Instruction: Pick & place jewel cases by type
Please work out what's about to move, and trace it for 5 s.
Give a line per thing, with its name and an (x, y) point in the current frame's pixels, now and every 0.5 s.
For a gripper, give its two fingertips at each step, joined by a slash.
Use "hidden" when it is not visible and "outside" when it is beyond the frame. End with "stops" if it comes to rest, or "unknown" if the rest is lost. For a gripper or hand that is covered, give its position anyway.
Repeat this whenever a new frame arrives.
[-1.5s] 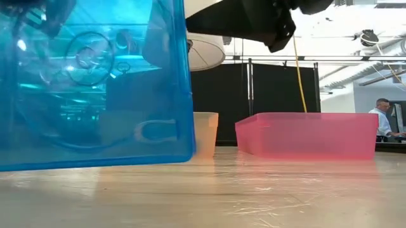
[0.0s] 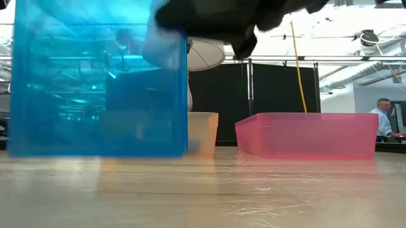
translucent blue disc case: (100, 67) hidden hidden hidden (168, 109) (158, 119) (151, 126) (149, 128) (152, 136) stops
right gripper: (159, 24)/(157, 16) outside outside outside (197, 87)/(193, 82) (194, 101)/(186, 96) (193, 111)/(182, 104) (197, 115)/(184, 103) (199, 79)/(189, 63) (197, 25)/(192, 3) outside

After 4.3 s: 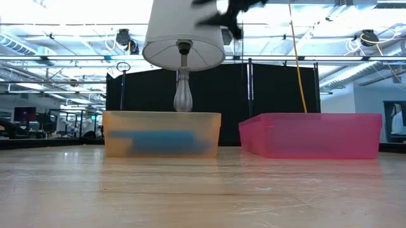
left gripper: outside outside outside outside (101, 8)/(100, 6) (92, 15)/(91, 12) (92, 31)/(90, 29) (96, 50)/(95, 48) (99, 64)/(98, 62) (101, 69)/(100, 67) (101, 68)/(100, 67)
right gripper: (197, 25)/(192, 3) outside outside outside (306, 21)/(308, 19) (315, 30)/(316, 28) (313, 43)/(314, 41) (308, 52)/(309, 49) (308, 49)/(309, 46) stops

